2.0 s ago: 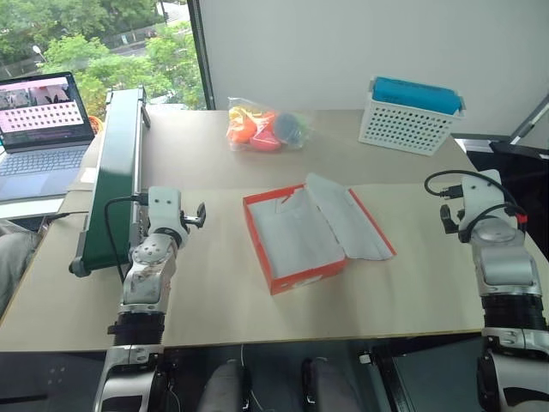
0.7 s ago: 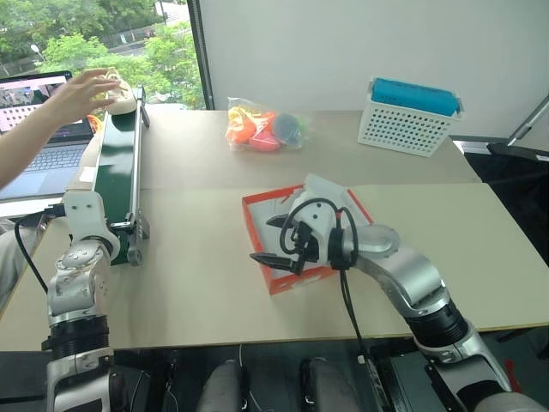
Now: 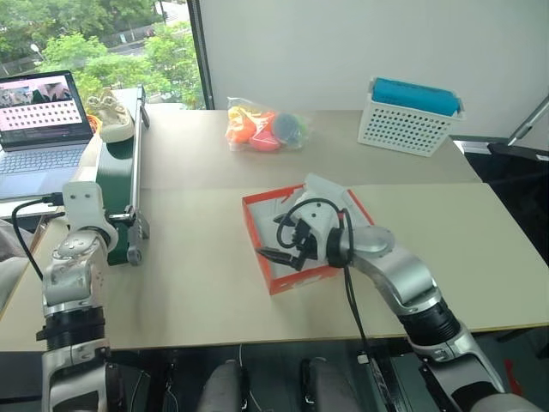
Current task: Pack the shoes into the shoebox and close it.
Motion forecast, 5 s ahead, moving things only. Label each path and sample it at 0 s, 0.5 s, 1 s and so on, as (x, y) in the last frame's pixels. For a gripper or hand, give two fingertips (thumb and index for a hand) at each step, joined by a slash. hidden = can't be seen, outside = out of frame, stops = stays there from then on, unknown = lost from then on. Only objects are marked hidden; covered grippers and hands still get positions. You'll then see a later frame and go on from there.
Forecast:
cream shoe with bow: (115, 118) (111, 140) (107, 161) (104, 185) (106, 199) (109, 198) (112, 191) (209, 168) (250, 168) (257, 168) (275, 167)
left gripper: (74, 207)/(109, 209) (76, 204)/(111, 207) (81, 198)/(118, 204) (73, 185)/(112, 193) (87, 204)/(119, 209) (90, 204)/(123, 208) (94, 200)/(130, 204) (192, 180)/(226, 184) (238, 185)/(268, 186) (244, 187)/(274, 186) (259, 187)/(274, 191)
right gripper: (255, 250)/(274, 220) (258, 249)/(275, 218) (262, 247)/(280, 218) (260, 247)/(278, 218) (260, 244)/(280, 215) (261, 242)/(281, 214) (263, 240)/(282, 213) (247, 180)/(255, 181) (247, 158)/(256, 174) (256, 161)/(262, 172) (277, 157)/(282, 166)

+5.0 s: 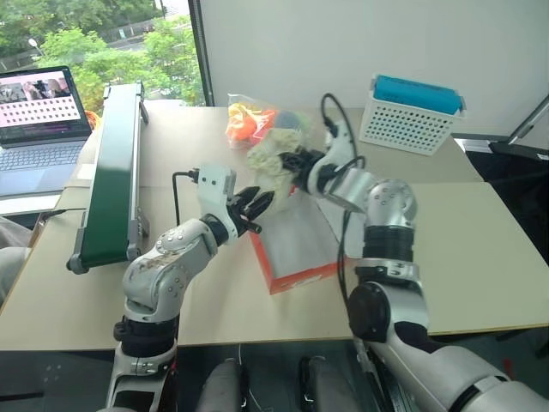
red shoebox: (311, 233) (311, 233) (313, 233) (324, 228) (327, 223) (329, 218) (327, 218) (326, 219) (324, 219) (326, 221) (329, 222)
cream shoe with bow: (276, 167) (303, 193) (315, 223) (314, 227) (310, 208) (308, 191) (315, 184) (320, 176) (325, 171) (325, 209) (325, 224)
left gripper: (260, 187)/(274, 191) (259, 210)/(273, 216) (247, 249)/(257, 261) (241, 257)/(250, 270) (239, 244)/(248, 256) (236, 232)/(246, 244) (236, 232)/(246, 244) (236, 232)/(246, 244) (236, 233)/(246, 245) (239, 239)/(249, 251) (242, 242)/(252, 254)
right gripper: (279, 157)/(284, 166) (301, 174)/(307, 180) (304, 205)/(310, 209) (302, 213)/(309, 214) (302, 198)/(309, 198) (303, 185)/(310, 184) (315, 177)/(321, 178) (322, 168)/(328, 171) (329, 162)/(335, 165) (327, 198)/(333, 197) (319, 207)/(325, 202)

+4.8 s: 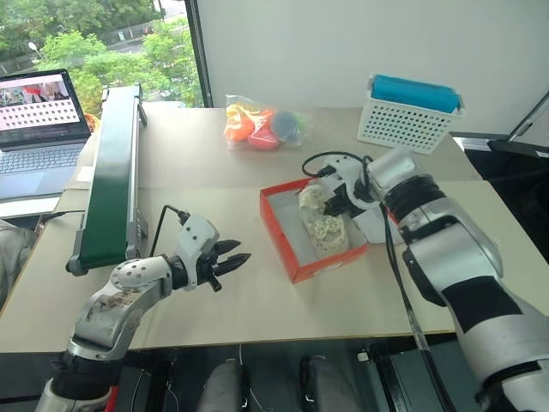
red shoebox: (327, 222) (331, 221) (335, 220) stops
cream shoe with bow: hidden hidden hidden hidden (116, 92) (117, 107) (113, 127) (109, 150) (107, 175) (105, 194) (104, 200)
left gripper: (241, 242)/(251, 254) (242, 241)/(252, 253) (243, 240)/(253, 252) (196, 224)/(220, 233) (100, 197)/(150, 199) (98, 205)/(148, 209) (98, 205)/(148, 210) (83, 211)/(127, 216) (74, 215)/(115, 220) stops
right gripper: (323, 211)/(329, 206) (313, 202)/(320, 197) (303, 193)/(311, 188) (294, 205)/(307, 192) (284, 238)/(304, 210) (267, 239)/(289, 211) (270, 235)/(293, 209) (272, 233)/(296, 209) (268, 242)/(291, 217) (265, 249)/(287, 223) (265, 247)/(287, 220)
human hand: outside outside outside outside (89, 105)/(102, 109) (14, 177)/(20, 191) (13, 179)/(29, 173) (14, 178)/(34, 171) (15, 178)/(36, 171) (15, 178)/(36, 171) (21, 175)/(44, 170)

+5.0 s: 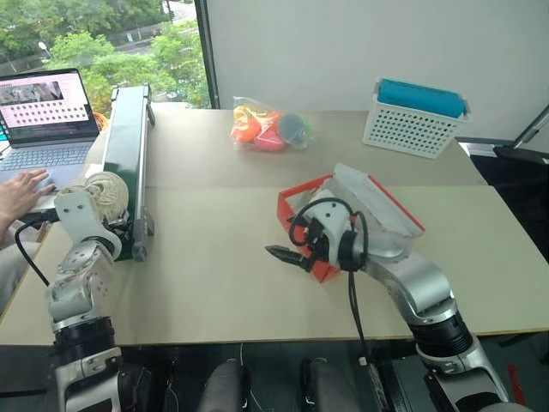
cream shoe with bow: (104, 200) (226, 165) (261, 176) (262, 176) (290, 176) (330, 192) (330, 218) (321, 226) (316, 232) (319, 230) (321, 229)
left gripper: (75, 212)/(112, 218) (206, 181)/(244, 181) (238, 190)/(274, 195) (238, 192)/(276, 200) (239, 200)/(274, 213) (242, 214)/(272, 230) (242, 216)/(272, 233) (239, 215)/(269, 231) (238, 209)/(268, 226) (246, 213)/(274, 233) (260, 220)/(285, 245)
right gripper: (265, 247)/(287, 220) (256, 173)/(262, 181) (256, 169)/(263, 179) (266, 172)/(271, 179) (299, 171)/(305, 176) (337, 183)/(344, 186) (331, 209)/(338, 209) (323, 221)/(326, 215) (307, 229)/(312, 221) (322, 196)/(329, 192) (375, 200)/(382, 198)
human hand: (21, 175)/(44, 170) (11, 178)/(31, 172) (8, 179)/(27, 173) (8, 179)/(26, 174) (7, 180)/(25, 175) (8, 180)/(26, 175) (10, 179)/(31, 173) (11, 179)/(32, 173) (8, 183)/(26, 178) (10, 180)/(29, 173) (13, 179)/(34, 172)

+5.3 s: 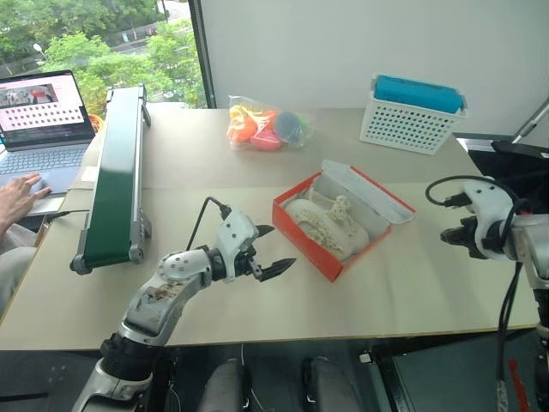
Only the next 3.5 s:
red shoebox: (339, 218) (339, 218) (323, 215) (315, 213) (314, 199) (309, 191) (302, 212) (301, 213)
cream shoe with bow: (341, 221) (341, 221) (323, 218) (314, 216) (310, 212) (305, 205) hidden hidden
cream shoe with bow: (321, 229) (321, 229) (303, 226) (293, 224) (292, 221) (289, 217) hidden hidden
left gripper: (275, 227)/(297, 258) (278, 228)/(299, 260) (276, 226)/(296, 258) (272, 223)/(293, 255) (270, 220)/(291, 252) (269, 219)/(291, 250) (265, 218)/(288, 248) (248, 211)/(274, 235)
right gripper: (440, 237)/(446, 233) (397, 233)/(401, 227) (363, 233)/(369, 227) (372, 227)/(377, 223) (383, 192)/(389, 188) (375, 142)/(383, 138) (325, 183)/(333, 180) (302, 217)/(309, 213)
human hand: (15, 181)/(37, 174) (11, 181)/(33, 175) (9, 184)/(28, 178) (6, 186)/(21, 183) (4, 188)/(17, 187) (4, 190)/(15, 189) (4, 192)/(15, 189) (4, 198)/(15, 196)

